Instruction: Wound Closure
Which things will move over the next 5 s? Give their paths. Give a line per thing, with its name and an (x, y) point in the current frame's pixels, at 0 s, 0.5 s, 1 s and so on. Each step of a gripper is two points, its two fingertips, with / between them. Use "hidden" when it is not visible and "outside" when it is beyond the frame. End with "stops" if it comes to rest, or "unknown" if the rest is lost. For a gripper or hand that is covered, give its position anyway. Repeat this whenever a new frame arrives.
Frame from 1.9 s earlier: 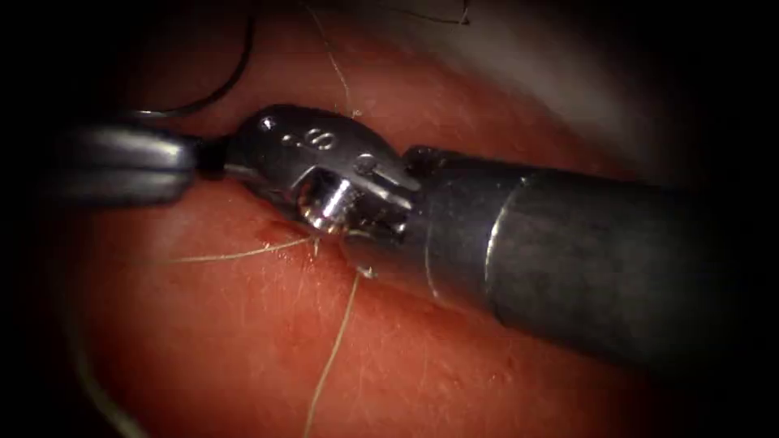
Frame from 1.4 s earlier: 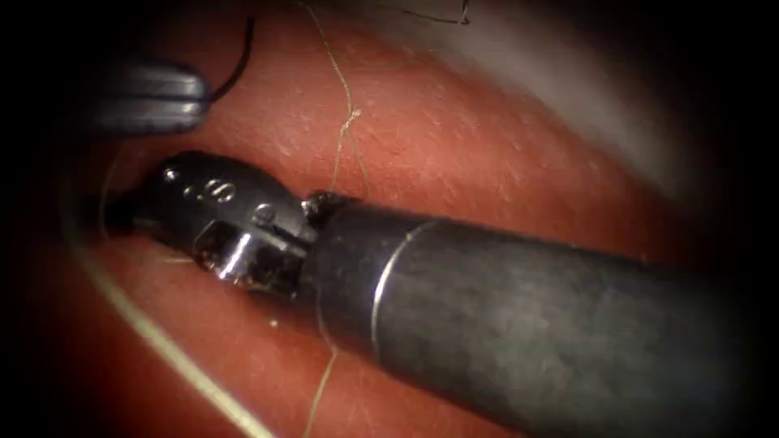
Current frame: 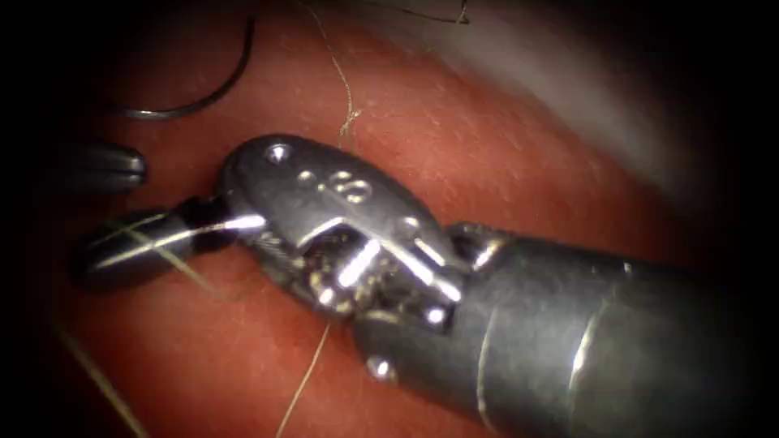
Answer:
pale suture thread: (265, 265) (295, 263) (325, 260) (348, 257) (343, 254) (343, 256) (365, 265) (345, 265) (336, 259) (347, 251) (360, 252)
left gripper: (145, 163)/(144, 178) (208, 183)/(207, 197) (271, 203)/(270, 217) (322, 226)/(321, 239) (327, 267)/(325, 280) (339, 318)/(336, 331) (351, 312)/(348, 326) (287, 227)/(285, 242) (286, 150)/(285, 166) (318, 169)/(317, 183) (340, 231)/(337, 246)
right gripper: (75, 252)/(74, 277) (169, 201)/(165, 236) (263, 151)/(255, 194) (348, 119)/(337, 167) (384, 153)/(372, 194) (372, 155)/(358, 196) (367, 142)/(350, 183) (318, 170)/(299, 228) (261, 208)/(245, 283) (268, 175)/(258, 255) (347, 123)/(334, 187)

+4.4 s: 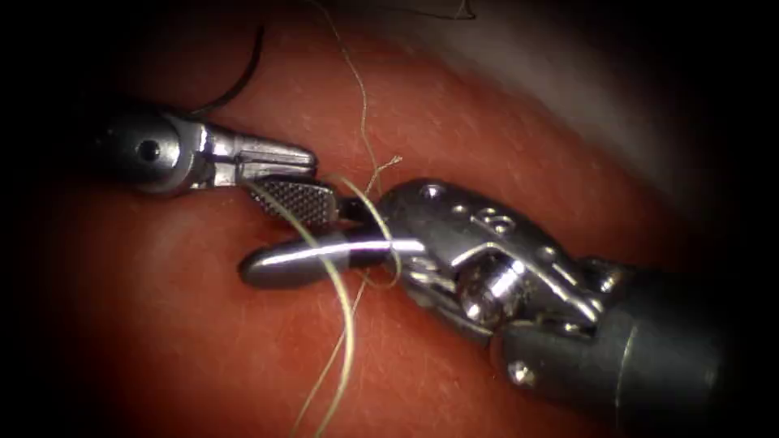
pale suture thread: (344, 251) (358, 252) (361, 252) (359, 251) (359, 251) (343, 248) (317, 206) (316, 185) (324, 184) (336, 183) (348, 183)
left gripper: (316, 158)/(315, 172) (326, 212)/(324, 226) (364, 262)/(360, 277) (382, 281)/(379, 296) (382, 281)/(379, 296) (309, 242)/(307, 257) (280, 43)/(278, 56) outside outside outside outside
right gripper: (250, 189)/(240, 271) (341, 123)/(330, 190) (373, 139)/(355, 191) (405, 164)/(382, 203) (386, 148)/(358, 179) (374, 159)/(369, 172) (330, 223)/(325, 234) (313, 290)/(309, 301) (308, 344)/(304, 354) (310, 327)/(307, 338) (314, 330)/(310, 341)

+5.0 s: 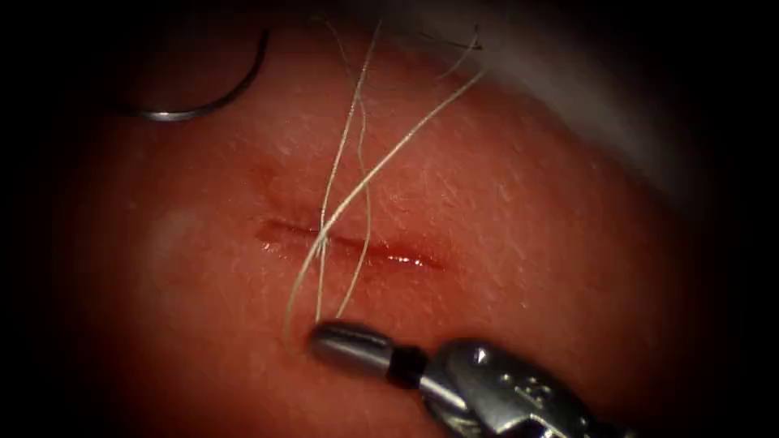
pale suture thread: (348, 183) (359, 189) (345, 184) (340, 184) (329, 192) (312, 204) (295, 217) (275, 231) stops
right gripper: (314, 330)/(310, 341) (324, 339)/(319, 350) (309, 344)/(305, 354) (300, 354)/(295, 365) (315, 329)/(302, 358) (343, 280)/(317, 338) (371, 230)/(332, 319) (312, 146)/(274, 224) (282, 142)/(246, 218) (253, 144)/(215, 220) (225, 158)/(220, 170)

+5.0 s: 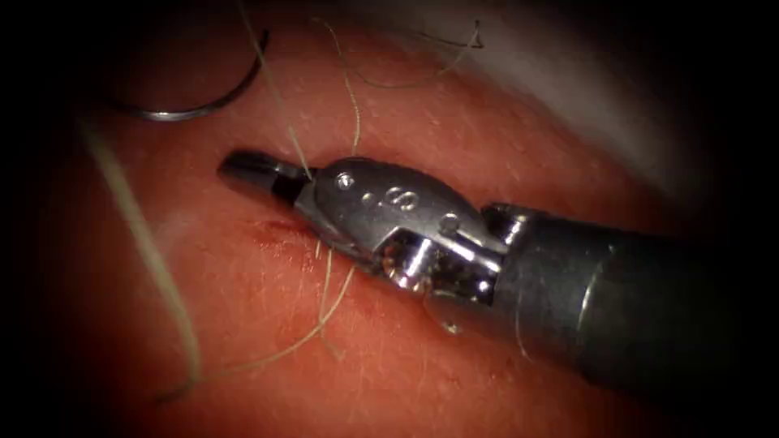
pale suture thread: (278, 234) (265, 252) (326, 244) (326, 244) (323, 252) (335, 248) (329, 241) stops
left gripper: outside outside outside outside (409, 210)/(390, 392) (331, 298)/(318, 411) (197, 313)/(186, 405) (258, 293)/(255, 384) (316, 248)/(314, 352) (343, 300)/(340, 390) (347, 320)/(345, 375)
right gripper: (225, 158)/(220, 170) (270, 125)/(234, 207) (416, 126)/(381, 220) (436, 126)/(402, 219) (441, 127)/(408, 221) (444, 132)/(410, 225) (441, 137)/(407, 230) (435, 143)/(401, 236) (431, 145)/(399, 238) (427, 148)/(395, 241) (422, 151)/(390, 244)

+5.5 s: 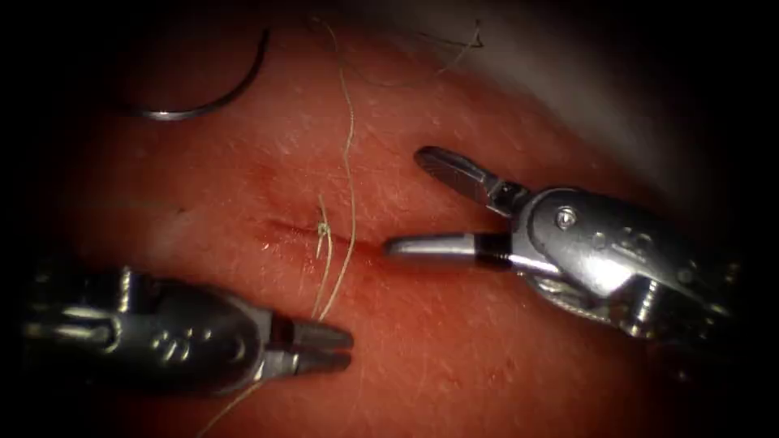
left gripper: (352, 341)/(351, 360) (324, 308)/(323, 327) (296, 276)/(295, 293) (281, 260)/(280, 277) (291, 264)/(290, 281) (292, 269)/(290, 286) (189, 271)/(186, 290) outside outside outside (173, 48)/(197, 121)
right gripper: (416, 155)/(385, 247) (372, 173)/(348, 267) (328, 192)/(312, 287) (271, 192)/(263, 290) (223, 190)/(219, 282) (209, 241)/(215, 270) (293, 159)/(276, 270) (446, 114)/(422, 224) (467, 110)/(443, 218) (488, 103)/(464, 212) (506, 104)/(483, 216)

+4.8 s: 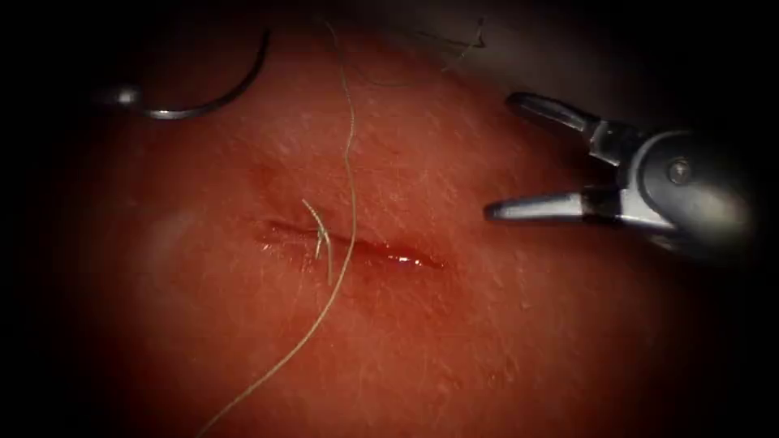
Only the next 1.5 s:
left gripper: (103, 36)/(138, 96) (276, 66)/(286, 159) (214, 82)/(223, 159) (239, 88)/(247, 162)
right gripper: (508, 100)/(486, 212) (503, 111)/(480, 221) (489, 117)/(466, 227) (476, 123)/(453, 236)

